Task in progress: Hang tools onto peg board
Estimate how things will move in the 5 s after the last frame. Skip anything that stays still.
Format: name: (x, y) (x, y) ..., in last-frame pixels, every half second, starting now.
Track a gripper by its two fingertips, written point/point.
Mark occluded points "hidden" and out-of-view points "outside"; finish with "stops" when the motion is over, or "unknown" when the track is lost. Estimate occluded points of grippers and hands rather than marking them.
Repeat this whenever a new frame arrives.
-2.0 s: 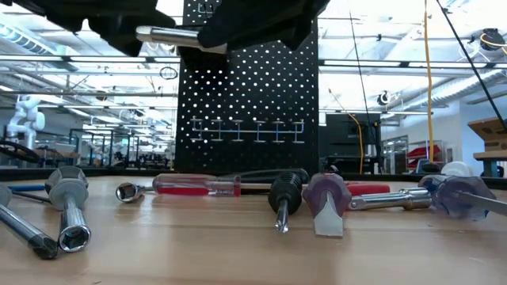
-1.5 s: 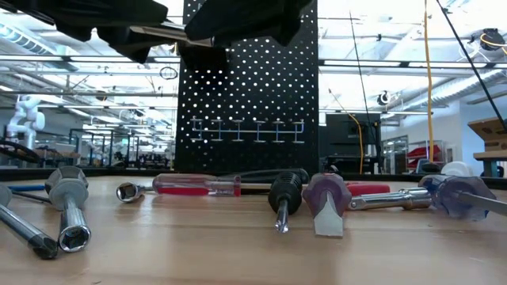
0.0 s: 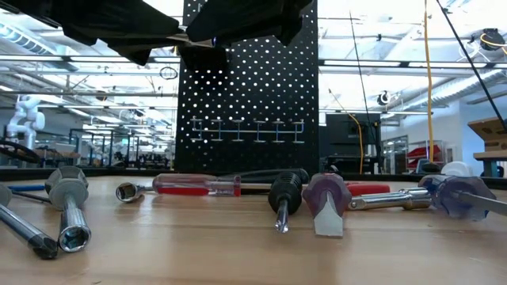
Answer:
robot's left gripper: (178, 34)/(175, 30) (175, 26)/(172, 23) outside outside (210, 24)/(212, 22) (205, 26)/(213, 19) outside outside outside (152, 7)/outside (167, 14)/outside
robot's right gripper: (196, 40)/(200, 43) (236, 36)/(242, 49) (302, 17)/(307, 20) (314, 31)/(320, 32) (315, 32)/(320, 33) (315, 32)/(320, 33) (319, 35)/(322, 36) (330, 46)/(326, 52) (369, 98)/(347, 101) (377, 164)/(356, 161) (384, 188)/(364, 182)

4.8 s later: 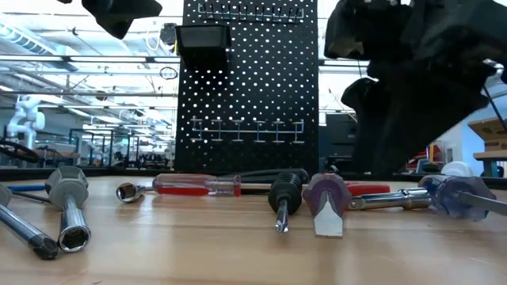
chrome socket wrench: (391, 199) (390, 199) (389, 198) (391, 168) (331, 155) (418, 196) (418, 196) (418, 196) (418, 196) (398, 172) (353, 109)
black-handled screwdriver: (285, 199) (285, 199) (284, 199) (284, 199) (269, 198) (185, 197) stops
large flathead screwdriver with translucent red handle: (327, 203) (328, 204) (336, 205) (336, 205) (346, 205) (367, 207) stops
screwdriver with translucent blue handle: (466, 198) (466, 198) (470, 198) (473, 198) (473, 198) (480, 199) stops
robot's left gripper: (159, 9)/outside (182, 25)/(167, 7) (195, 12)/outside outside outside outside outside outside outside outside outside
robot's right gripper: (376, 175)/(356, 171) (400, 208)/(382, 201) (397, 213)/(392, 211) (400, 168)/(394, 168) (315, 67)/(315, 68) (335, 114)/(334, 115) (411, 166)/(391, 163) (426, 180)/(399, 174) (432, 217)/(411, 209) (416, 208)/(411, 207) (354, 121)/(351, 122)

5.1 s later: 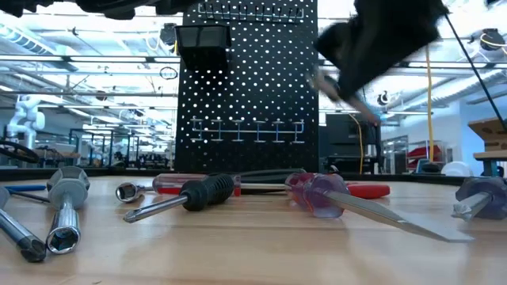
chrome socket wrench: (344, 97) (322, 51) (301, 6) (297, 2) (290, 0) (290, 0) (277, 3) hidden hidden (211, 3) (208, 9)
robot's left gripper: outside outside outside outside outside outside outside outside outside outside (206, 3)/(209, 0)
robot's right gripper: (338, 97)/(335, 97) outside outside outside outside outside outside outside/(322, 13) (348, 18)/(335, 31) (348, 18)/(335, 31) (346, 14)/(333, 28)

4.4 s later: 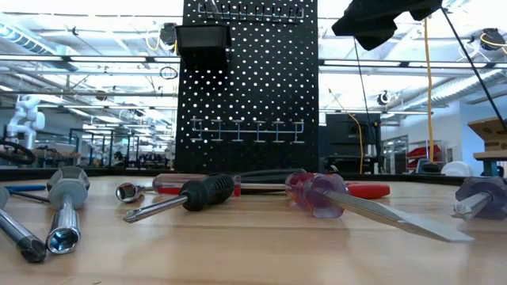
chrome socket wrench: (212, 2) (209, 8) (207, 12) hidden hidden hidden hidden hidden hidden hidden hidden
chrome socket wrench: (133, 192) (133, 192) (133, 192) (133, 192) (133, 192) (133, 192) (133, 192) (133, 192) (137, 191) (154, 189) (164, 173)
robot's left gripper: outside outside (207, 2)/(210, 0) (204, 9)/(210, 5) outside outside (132, 13)/(126, 1) (131, 34)/(126, 27) stops
robot's right gripper: (348, 18)/(335, 31) (347, 16)/(334, 30) (343, 6)/(330, 21) (341, 8)/(328, 22) (339, 9)/(326, 23) outside (177, 39)/(190, 59) (122, 125)/(145, 138) (132, 168)/(155, 174) (157, 206)/(178, 205) (183, 214)/(190, 213)

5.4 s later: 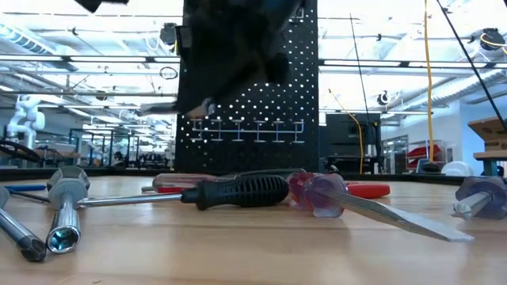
robot's left gripper: (129, 0)/outside outside outside outside outside outside outside outside outside outside (209, 10)/(210, 11)
robot's right gripper: (192, 111)/(198, 113) outside/(254, 5) outside outside outside outside outside outside outside/(305, 31) (317, 31)/(316, 60) (317, 31)/(316, 60)

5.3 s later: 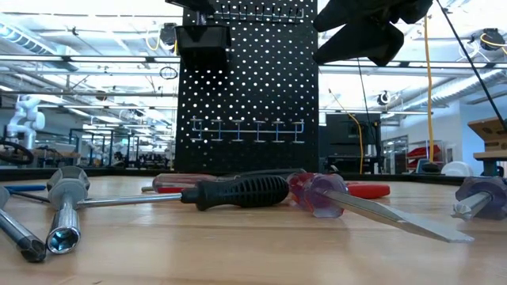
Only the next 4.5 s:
robot's left gripper: (207, 10)/(211, 10) outside outside (164, 24)/(158, 5) (157, 42)/(148, 22) (167, 41)/(155, 21) (169, 42)/(149, 16) (170, 52)/(148, 27) (173, 62)/(157, 39) (173, 66)/(158, 44)
robot's right gripper: (316, 31)/(316, 60) (316, 31)/(316, 60) (316, 31)/(316, 60) (305, 51)/(310, 74) (253, 38)/(261, 68) (236, 25)/(245, 60) (234, 40)/(241, 73) (249, 100)/(254, 115) (332, 129)/(338, 133) (306, 84)/(313, 108)

